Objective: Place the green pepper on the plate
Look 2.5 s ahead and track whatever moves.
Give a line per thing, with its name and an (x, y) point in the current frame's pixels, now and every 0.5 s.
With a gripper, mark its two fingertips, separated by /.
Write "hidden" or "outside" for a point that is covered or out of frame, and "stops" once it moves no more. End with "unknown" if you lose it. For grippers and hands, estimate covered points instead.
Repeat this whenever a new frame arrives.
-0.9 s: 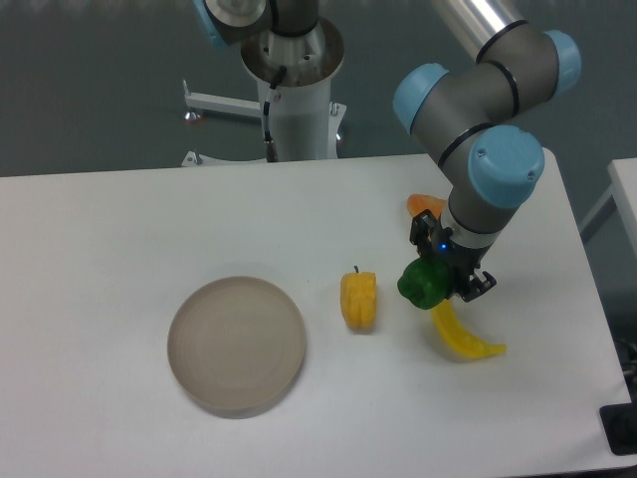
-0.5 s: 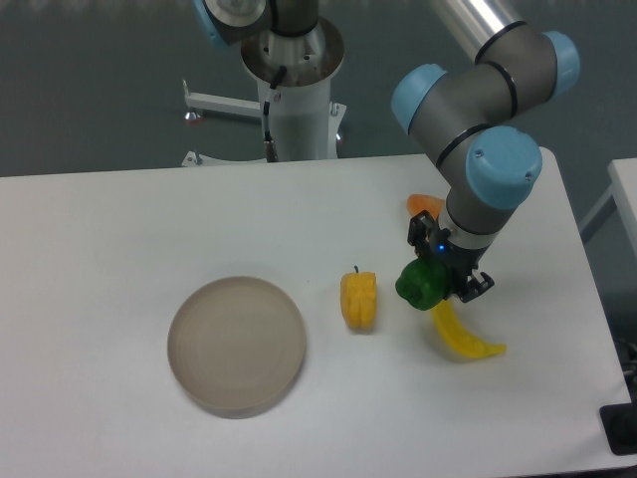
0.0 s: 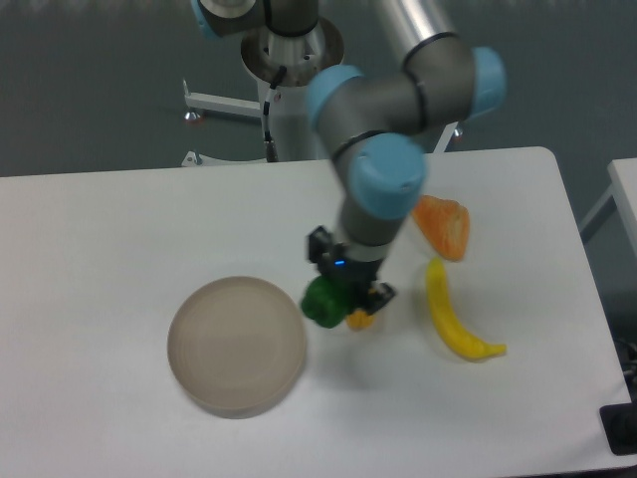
green pepper: (328, 300) (282, 317) (236, 334) (241, 345) stops
gripper: (344, 297)/(338, 293) (256, 323)/(250, 318) (246, 329)/(236, 321) (302, 341)/(262, 307) (410, 302)/(370, 263) (439, 291)/(402, 250)

